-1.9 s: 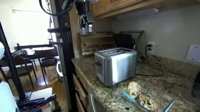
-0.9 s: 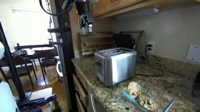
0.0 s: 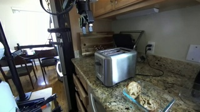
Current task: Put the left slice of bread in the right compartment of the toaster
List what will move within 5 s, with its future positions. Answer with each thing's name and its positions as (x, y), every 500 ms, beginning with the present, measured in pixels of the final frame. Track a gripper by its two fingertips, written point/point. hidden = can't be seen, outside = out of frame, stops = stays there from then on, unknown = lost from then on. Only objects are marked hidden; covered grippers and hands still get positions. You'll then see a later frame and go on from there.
robot gripper: (85, 34)/(91, 31) (90, 32)/(96, 29) (95, 31)/(100, 28) (100, 30)/(106, 26) (104, 29)/(113, 25) (108, 27)/(120, 22) (110, 25)/(127, 19) (110, 25)/(129, 19) (110, 27)/(130, 21) (110, 30)/(129, 25) (110, 33)/(130, 30)

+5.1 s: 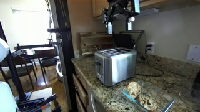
robot gripper: (110, 34)/(130, 30) (112, 34)/(132, 31) (112, 38)/(132, 35) (120, 45)/(141, 45) (124, 48)/(145, 50) (125, 50)/(147, 52) (126, 51)/(147, 52) (126, 51)/(147, 53) (124, 51)/(146, 54) (121, 59)/(141, 64) (119, 65)/(138, 72)

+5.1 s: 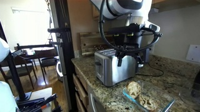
robot gripper: (119, 66)/(137, 73) (121, 70)/(139, 77) (123, 74)/(141, 82) (124, 76)/(142, 85) (125, 78)/(143, 88) (124, 79)/(143, 89) (124, 79)/(142, 89) (123, 80)/(141, 89) (123, 80)/(141, 90) (123, 82)/(141, 92) (127, 85)/(139, 92)

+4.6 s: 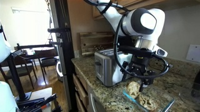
slice of bread: (134, 90) (134, 90) (135, 91) (134, 90) (132, 87) (130, 85) (128, 82) (127, 78) (127, 76) (125, 72) (122, 67)
robot gripper: (123, 82)/(141, 92) (128, 85)/(139, 91) (132, 89)/(137, 91) (133, 89)/(134, 89) (130, 86)/(132, 86) (127, 83)/(129, 83) (124, 80)/(127, 80) (124, 77)/(126, 77) (124, 75)/(127, 74) (122, 70)/(124, 70) (120, 66)/(121, 65)

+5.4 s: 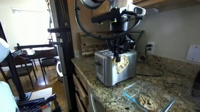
slice of bread: (121, 63) (118, 59) (118, 56) (118, 53) (118, 50) (116, 47) (116, 46) (115, 46) (111, 45) (107, 45) (106, 44)
robot gripper: (118, 62)/(119, 61) (115, 57)/(117, 57) (115, 54)/(116, 54) (114, 52)/(116, 51) (114, 49)/(116, 49) (114, 47)/(115, 46) (112, 45)/(114, 44) (112, 45)/(114, 44) (108, 44)/(110, 44) (104, 44)/(106, 44) (103, 44)/(104, 43)

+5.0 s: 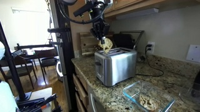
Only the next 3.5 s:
slice of bread: (106, 44) (107, 45) (109, 46) (111, 47) (112, 47) (114, 48) hidden hidden
robot gripper: (103, 44)/(104, 43) (105, 45)/(106, 44) (106, 46)/(108, 45) (108, 46)/(109, 46) (109, 47)/(111, 46) (112, 47)/(114, 47) (111, 47)/(117, 47) (109, 45)/(120, 45)

